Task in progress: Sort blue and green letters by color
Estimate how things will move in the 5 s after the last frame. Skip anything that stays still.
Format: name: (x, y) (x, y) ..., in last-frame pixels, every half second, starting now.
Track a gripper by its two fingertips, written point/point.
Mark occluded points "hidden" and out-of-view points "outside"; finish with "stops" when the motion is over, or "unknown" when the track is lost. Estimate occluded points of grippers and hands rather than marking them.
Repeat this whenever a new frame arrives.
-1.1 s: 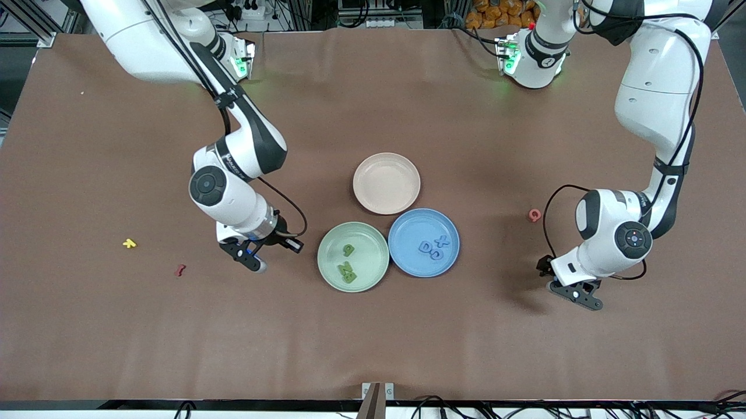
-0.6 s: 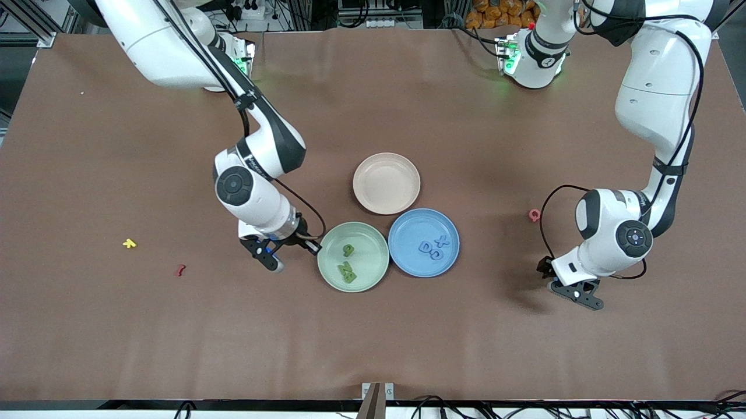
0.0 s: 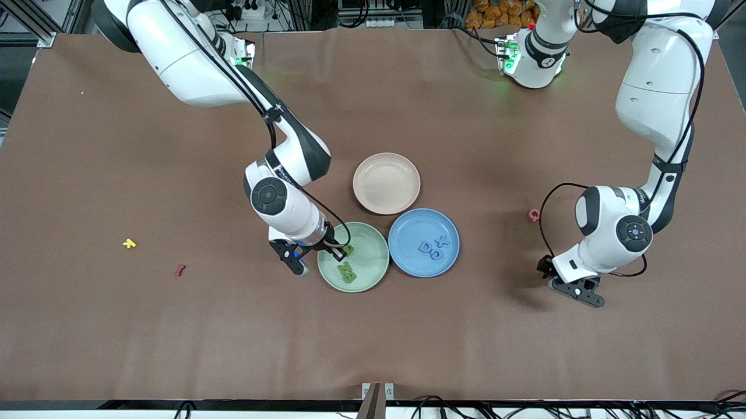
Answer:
robot's left gripper: (544, 277)/(566, 286) (544, 276)/(566, 285) (547, 276)/(565, 283) (548, 277)/(563, 282) (549, 276)/(563, 282) (549, 276)/(562, 281) (541, 273)/(554, 278) (507, 263)/(520, 266) (454, 246)/(467, 246) (438, 239)/(451, 238) (437, 240)/(449, 239)
robot's right gripper: (336, 248)/(342, 253) (338, 247)/(344, 253) (341, 247)/(347, 254) (333, 241)/(352, 261) (320, 245)/(339, 268) (288, 241)/(310, 265) (257, 238)/(284, 260) (214, 236)/(246, 252) (165, 232)/(201, 240) (113, 215)/(156, 215) (88, 203)/(133, 201)

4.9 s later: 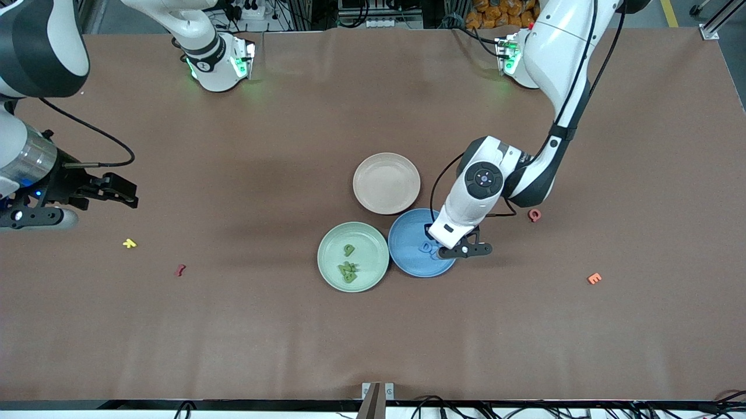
robot's left gripper: (437, 240)/(449, 239) (429, 240)/(456, 237) (441, 251)/(473, 247) (502, 272)/(535, 271) (552, 279)/(586, 278) (588, 278)/(626, 276) (625, 247)/(670, 242) (646, 210)/(695, 206) (655, 175)/(705, 170) (658, 149)/(708, 144) (647, 142)/(696, 137)
robot's right gripper: (90, 205)/(135, 203) (51, 185)/(99, 182) (50, 180)/(98, 176) (51, 180)/(100, 176) (53, 180)/(101, 176) (66, 183)/(114, 176) (69, 184)/(116, 177) (69, 186)/(116, 180) (70, 190)/(117, 184) (75, 181)/(120, 175) (75, 176)/(120, 170)

